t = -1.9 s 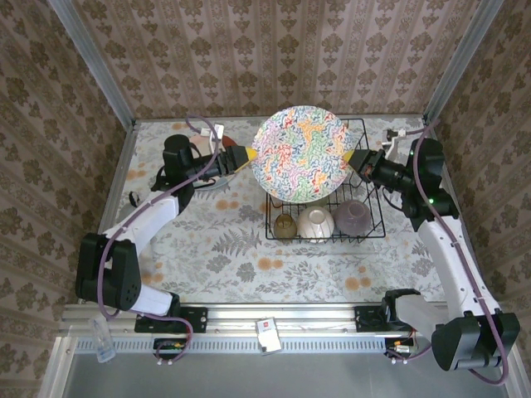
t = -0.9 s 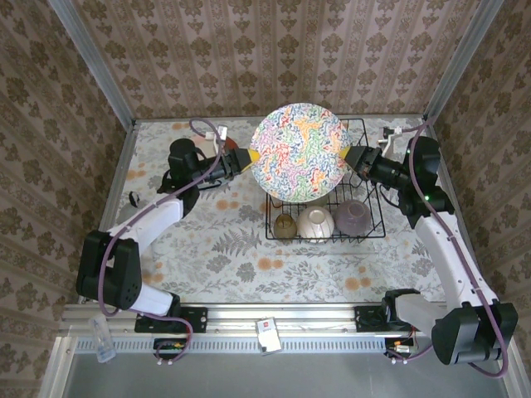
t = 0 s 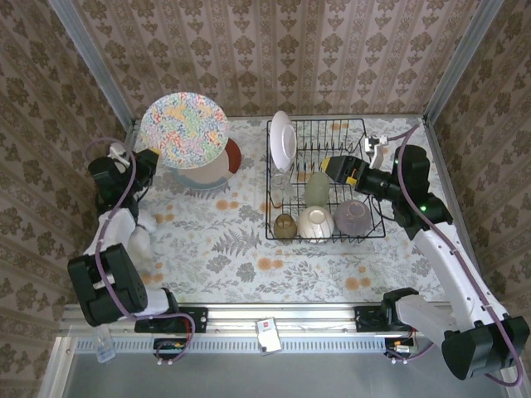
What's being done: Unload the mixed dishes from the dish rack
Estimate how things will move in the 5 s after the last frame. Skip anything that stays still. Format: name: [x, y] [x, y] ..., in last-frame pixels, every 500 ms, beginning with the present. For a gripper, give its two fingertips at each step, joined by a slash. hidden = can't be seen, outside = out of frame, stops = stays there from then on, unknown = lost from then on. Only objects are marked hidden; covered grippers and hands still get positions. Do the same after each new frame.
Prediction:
multicoloured patterned plate: [184, 130] [190, 151] [199, 158] [204, 159] stops
robot's left gripper: [158, 152]/[158, 151] [165, 168]/[165, 168] [175, 175]/[176, 175] [179, 170]/[179, 170] [180, 172]/[180, 171] [178, 175]/[183, 164] [173, 180]/[185, 160] [163, 182]/[179, 161] [165, 172]/[185, 155] [190, 184]/[211, 173] [195, 189]/[216, 180]
robot's right gripper: [323, 164]/[339, 171] [318, 168]/[334, 173] [315, 172]/[333, 176] [313, 174]/[331, 178] [312, 175]/[331, 179] [313, 176]/[331, 180] [313, 177]/[332, 181] [315, 181]/[337, 185] [310, 174]/[337, 178] [284, 160]/[315, 159] [261, 143]/[291, 142]

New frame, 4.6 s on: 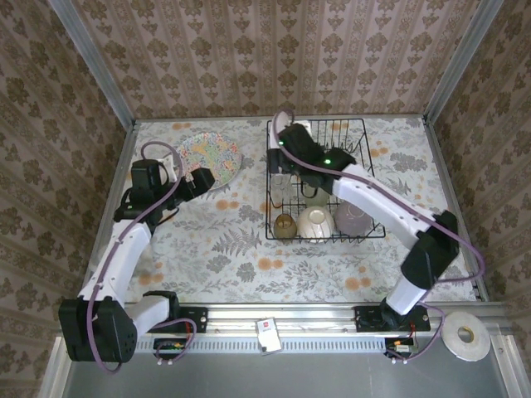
white plate with dark rim: [283, 142] [283, 142] [283, 142] [283, 142] [284, 141] [285, 139] [286, 137] [287, 135] [289, 132] [294, 130] [305, 141]
robot's left gripper: [192, 187]/[212, 176] [196, 190]/[216, 181] [194, 189]/[215, 181] [194, 189]/[215, 181] [195, 189]/[215, 180] [199, 186]/[217, 178] [199, 187]/[218, 178] [200, 187]/[218, 178] [200, 188]/[219, 179] [201, 187]/[219, 178] [210, 176]/[223, 169]
robot's right gripper: [277, 157]/[309, 155] [261, 140]/[289, 140] [266, 142]/[285, 142] [268, 143]/[282, 144] [277, 144]/[284, 144] [284, 142]/[287, 142] [286, 141]/[289, 141] [289, 139]/[291, 139] [293, 132]/[295, 132] [301, 127]/[302, 127] [322, 131]/[324, 131]

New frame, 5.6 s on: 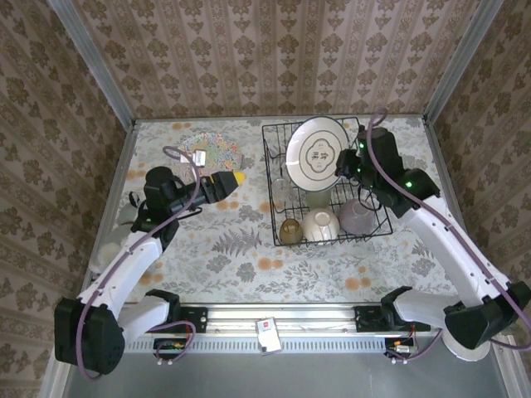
white plate with dark rim: [318, 154] [308, 161] [298, 167] [291, 167] [287, 163] [267, 159] [223, 156] [196, 153] [196, 152] [199, 154] [202, 155]
robot's left gripper: [233, 179]/[243, 176] [245, 182]/[253, 180] [259, 179]/[265, 178] [264, 173]/[264, 173] [261, 174]/[261, 174] [241, 160]/[241, 160] [186, 163]/[187, 163] [177, 166]/[177, 166] [178, 168]/[178, 168] [179, 165]/[179, 164] [184, 165]/[184, 164]
robot's right gripper: [342, 157]/[344, 158] [332, 171]/[334, 171] [324, 173]/[325, 174] [322, 173]/[324, 174] [316, 171]/[322, 174] [310, 166]/[331, 173] [321, 182]/[345, 187] [325, 188]/[349, 193] [327, 192]/[352, 196] [328, 196]/[354, 201] [331, 199]/[357, 203]

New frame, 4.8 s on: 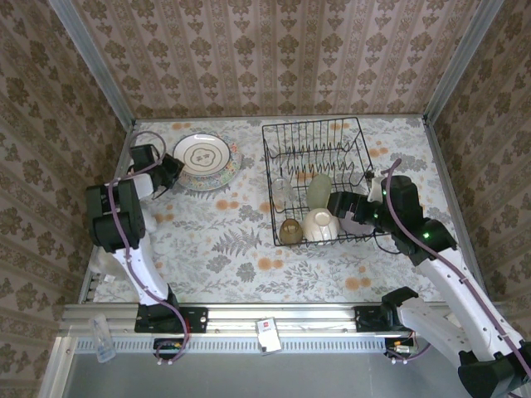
pale green cup: [319, 192] [319, 192] [319, 192] [319, 192] [319, 192] [320, 191] [324, 188] [332, 188] stops
black wire dish rack: [324, 181] [324, 181] [324, 181] [324, 181] [324, 181] [325, 180] [330, 178] [339, 177] [344, 178] stops
clear glass: [283, 195] [283, 195] [283, 195] [283, 195] [283, 195] [284, 193] [289, 189] [297, 187] [302, 188] stops
amber glass: [290, 232] [290, 232] [290, 232] [290, 232] [290, 232] [290, 230] [293, 225] [300, 224] [305, 226] stops
cream bowl: [320, 226] [320, 226] [320, 226] [320, 226] [320, 226] [321, 225] [324, 223] [331, 222] [336, 223] stops
lilac bowl: [357, 217] [357, 217] [357, 217] [357, 217] [357, 217] [357, 217] [361, 217] [368, 217] [373, 217] stops
robot's left gripper: [183, 166]/[183, 166] [181, 166]/[185, 159] [164, 166]/[177, 148] [225, 168]/[239, 162] [257, 174]/[267, 173] [268, 168]/[269, 168] [276, 160]/[276, 160] [286, 160]/[286, 160] [276, 173]/[290, 166] [240, 166]/[263, 157] [229, 184]/[248, 178]
robot's right gripper: [331, 199]/[357, 203] [332, 200]/[359, 204] [334, 200]/[360, 204] [332, 200]/[360, 204] [332, 201]/[359, 204] [332, 202]/[359, 206] [334, 196]/[363, 199] [329, 187]/[359, 189] [331, 183]/[362, 185] [331, 185]/[361, 186] [330, 182]/[356, 183]

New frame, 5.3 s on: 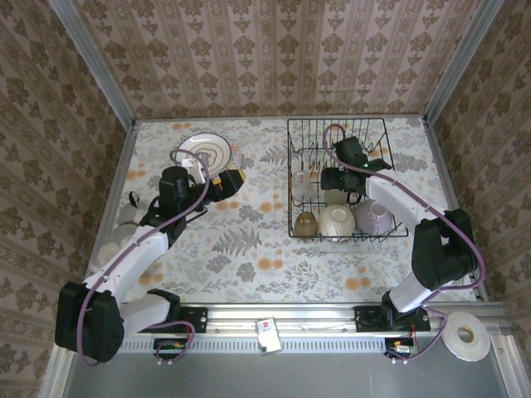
pale green cup: [335, 188] [335, 188] [329, 187] [320, 185] [311, 184] [304, 184] [300, 181] [299, 179] [286, 171] [263, 160] [239, 151]
robot's left gripper: [225, 181]/[243, 175] [226, 179]/[242, 174] [213, 175]/[228, 171] [224, 175]/[237, 172] [263, 180]/[268, 177] [287, 187]/[287, 188] [289, 186]/[288, 186] [290, 184]/[290, 184] [284, 175]/[284, 175] [252, 150]/[252, 150] [239, 151]/[240, 151]
robot's right gripper: [329, 181]/[354, 182] [330, 179]/[352, 180] [333, 176]/[351, 176] [338, 162]/[357, 164] [318, 168]/[331, 171] [312, 172]/[322, 177] [309, 168]/[318, 173] [309, 164]/[316, 169] [316, 168]/[335, 173] [327, 178]/[351, 182] [326, 185]/[352, 187]

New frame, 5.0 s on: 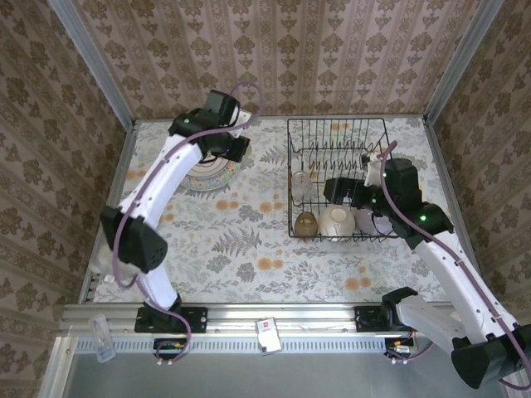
pale green cup: [239, 151] [247, 147] [253, 156] [254, 159] stops
robot's left gripper: [239, 151]/[240, 151] [247, 150]/[248, 150] [256, 162]/[256, 163] [258, 166]/[258, 166] [257, 167]/[257, 167] [253, 161]/[259, 169] [251, 154]/[262, 170] [246, 132]/[265, 157] [207, 135]/[239, 150] [201, 166]/[227, 176] [200, 170]/[225, 178]
robot's right gripper: [326, 185]/[352, 187] [323, 189]/[349, 190] [319, 195]/[346, 195] [318, 197]/[345, 196] [318, 197]/[346, 196] [318, 197]/[345, 196] [317, 198]/[344, 197] [317, 199]/[345, 197] [307, 189]/[336, 185] [301, 191]/[328, 182] [297, 189]/[323, 179]

